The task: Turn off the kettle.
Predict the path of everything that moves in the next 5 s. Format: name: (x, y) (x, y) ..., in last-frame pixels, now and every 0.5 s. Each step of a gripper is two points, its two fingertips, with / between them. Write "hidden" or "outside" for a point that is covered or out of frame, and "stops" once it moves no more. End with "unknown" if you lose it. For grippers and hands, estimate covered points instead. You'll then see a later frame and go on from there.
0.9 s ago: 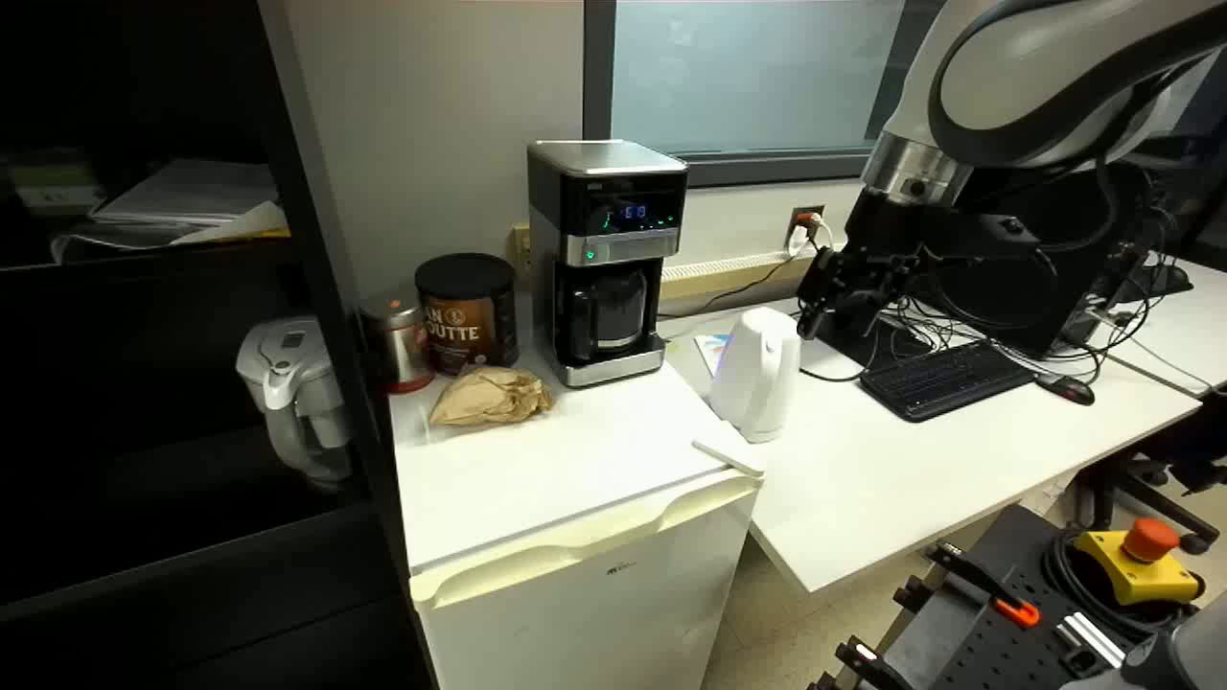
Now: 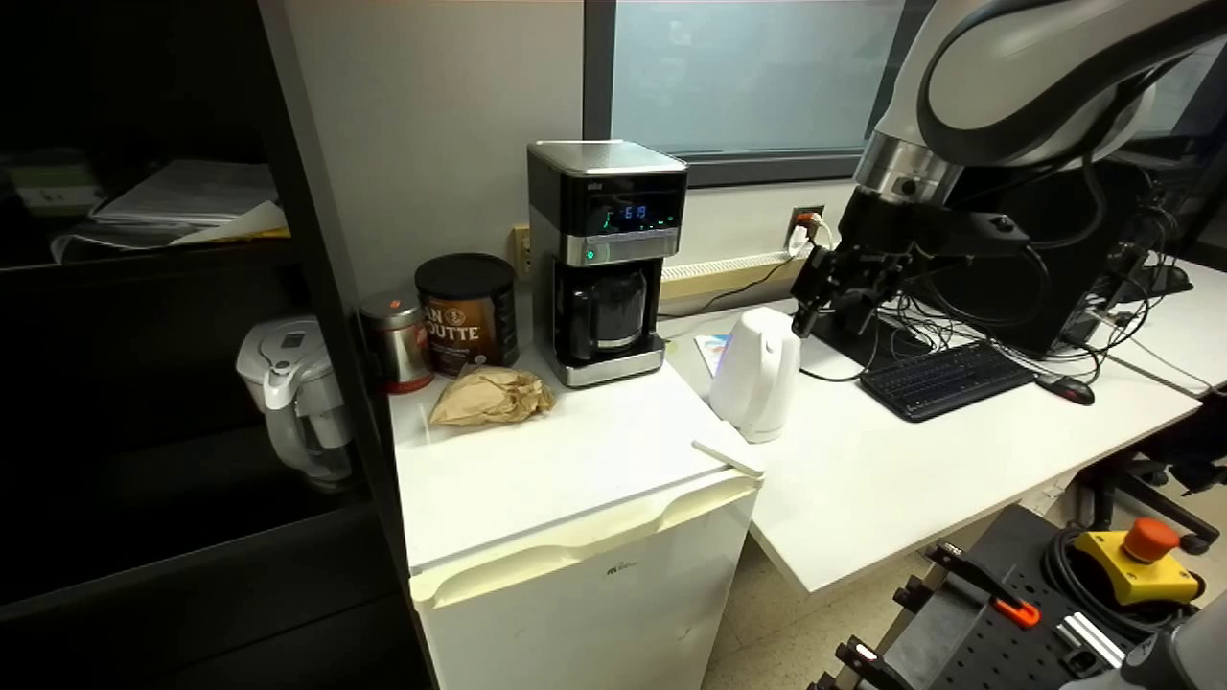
gripper: (851, 329)/(800, 334) (828, 329)/(793, 333) (805, 330)/(800, 330) (786, 331)/(786, 331) (783, 334)/(782, 334) (780, 335)/(779, 335) (774, 335)/(773, 335) (769, 338)/(768, 338) stops

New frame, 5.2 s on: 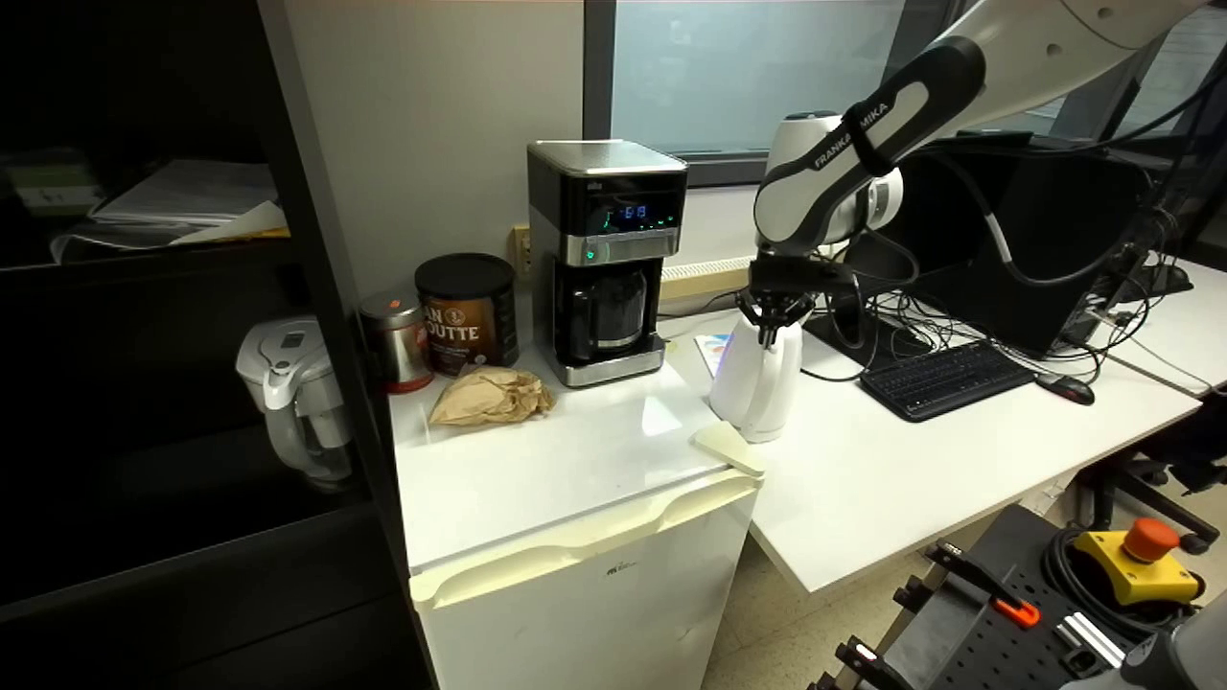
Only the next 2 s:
gripper: (767, 344)/(767, 344) (771, 349)/(770, 349) (779, 358)/(778, 358) (786, 359)/(785, 359) (808, 361)/(807, 361)

